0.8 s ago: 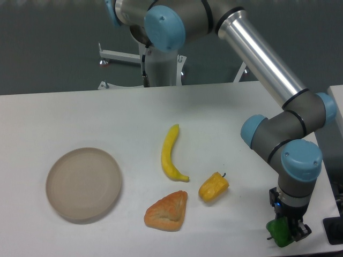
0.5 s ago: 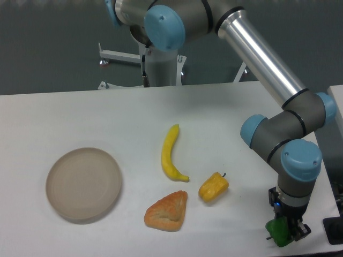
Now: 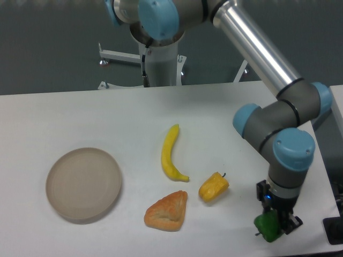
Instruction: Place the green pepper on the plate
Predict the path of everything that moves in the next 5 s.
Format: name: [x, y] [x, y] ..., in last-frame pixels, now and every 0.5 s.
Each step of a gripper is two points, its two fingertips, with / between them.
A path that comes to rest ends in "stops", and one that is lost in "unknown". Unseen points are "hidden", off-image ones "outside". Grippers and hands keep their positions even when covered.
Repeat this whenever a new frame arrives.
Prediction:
green pepper: [269, 226] [228, 202] [162, 173] [123, 169] [93, 172] [86, 179] [84, 182] stops
gripper: [278, 229]/[270, 219] [235, 204]/[226, 195] [167, 170]/[158, 163] [111, 156]/[100, 152] [90, 168]/[80, 165] [92, 179]/[82, 175] [91, 182]/[82, 178] [87, 182]/[78, 178] [90, 182]/[77, 176] [101, 182]/[74, 171] [141, 175]/[113, 163]

